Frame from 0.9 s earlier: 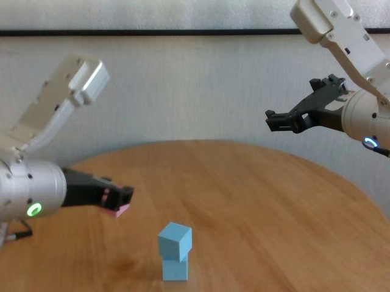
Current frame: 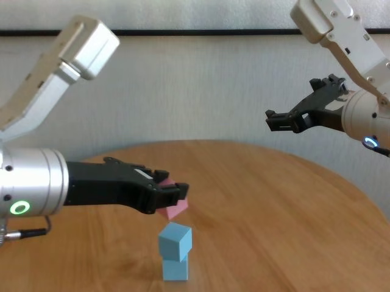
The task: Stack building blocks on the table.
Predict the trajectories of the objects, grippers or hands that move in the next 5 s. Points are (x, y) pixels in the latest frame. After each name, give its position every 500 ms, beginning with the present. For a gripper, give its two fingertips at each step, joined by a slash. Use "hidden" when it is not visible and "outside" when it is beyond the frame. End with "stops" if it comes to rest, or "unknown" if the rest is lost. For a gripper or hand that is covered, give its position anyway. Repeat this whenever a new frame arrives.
pink cube: (171, 199) (167, 207) (167, 210) (171, 215) (173, 216) (172, 216) (173, 217) (175, 219) stops
robot's left gripper: (166, 173)/(181, 183) (171, 180)/(184, 192) (171, 185)/(185, 197) (176, 189)/(189, 201) (177, 190)/(190, 202) (176, 190)/(189, 202) (178, 191)/(191, 203) (180, 194)/(193, 206) (179, 192)/(197, 209) (180, 184)/(208, 210) (172, 153)/(208, 176)

